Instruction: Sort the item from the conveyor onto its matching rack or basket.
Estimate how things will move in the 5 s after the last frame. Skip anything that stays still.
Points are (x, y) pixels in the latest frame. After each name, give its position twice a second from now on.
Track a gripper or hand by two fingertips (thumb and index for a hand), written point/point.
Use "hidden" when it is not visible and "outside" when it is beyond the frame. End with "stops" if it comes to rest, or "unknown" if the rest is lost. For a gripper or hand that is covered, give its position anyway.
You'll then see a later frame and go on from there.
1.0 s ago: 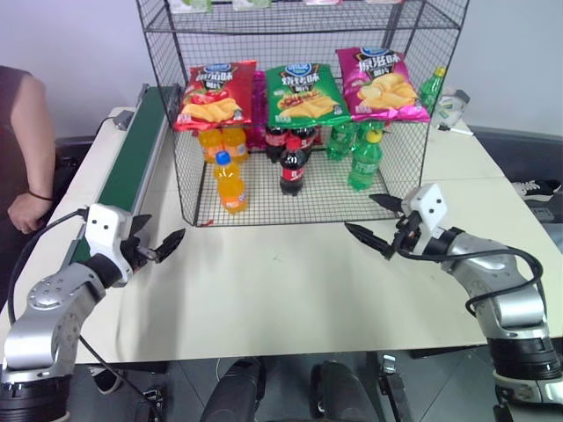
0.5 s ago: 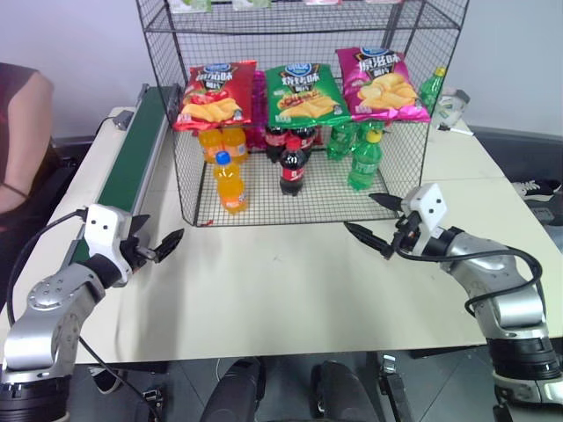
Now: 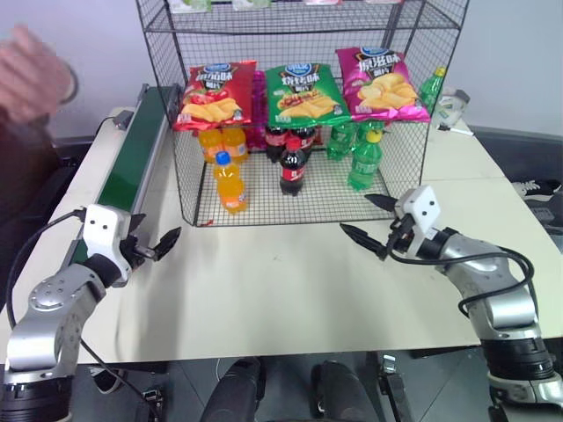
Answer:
orange soda bottle with blue cap: (230, 183) (228, 184) (226, 185) (110, 101) (124, 99) (130, 105) (122, 122) (115, 139) (105, 159) (94, 181) (85, 192)
left gripper: (146, 215)/(181, 228) (145, 214)/(180, 225) (142, 213)/(179, 222) (132, 213)/(172, 222) (97, 209)/(141, 212) (77, 205)/(124, 202) (77, 203)/(124, 201) (77, 202)/(124, 200) (67, 199)/(114, 196) (54, 195)/(102, 191) (54, 189)/(98, 182)
right gripper: (340, 224)/(364, 195) (339, 221)/(364, 193) (339, 218)/(364, 191) (340, 213)/(369, 188) (318, 211)/(347, 186) (307, 208)/(336, 183) (304, 215)/(330, 189) (301, 222)/(325, 195) (296, 230)/(318, 200) (293, 232)/(315, 203) (291, 233)/(312, 203)
human hand: (21, 29)/(2, 51) (130, 97)/(129, 93) (216, 151)/(226, 131) (70, 58)/(100, 50) (89, 68)/(115, 62) (101, 76)/(126, 71) outside outside outside outside outside

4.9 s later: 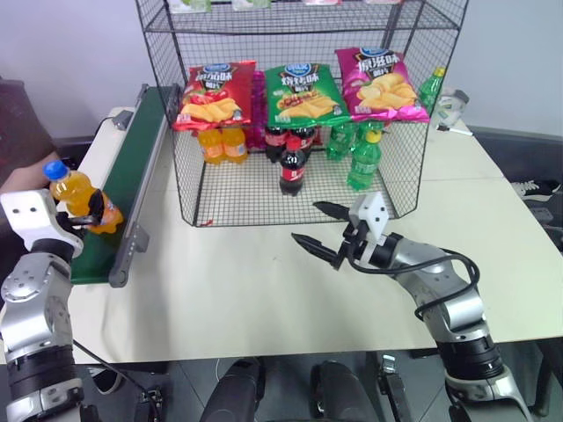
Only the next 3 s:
orange soda bottle with blue cap: (85, 199) (82, 167) (123, 145) (171, 162) (218, 179) (226, 183) (225, 183)
left gripper: (55, 195)/(99, 189) (52, 164)/(95, 156) (96, 140)/(138, 137) (150, 155)/(185, 154) (203, 170)/(232, 170) (195, 161)/(230, 166) (170, 180)/(205, 193)
right gripper: (291, 234)/(312, 204) (291, 232)/(312, 201) (295, 228)/(316, 197) (297, 226)/(319, 196) (299, 225)/(322, 195) (300, 225)/(323, 194) (319, 226)/(343, 196)

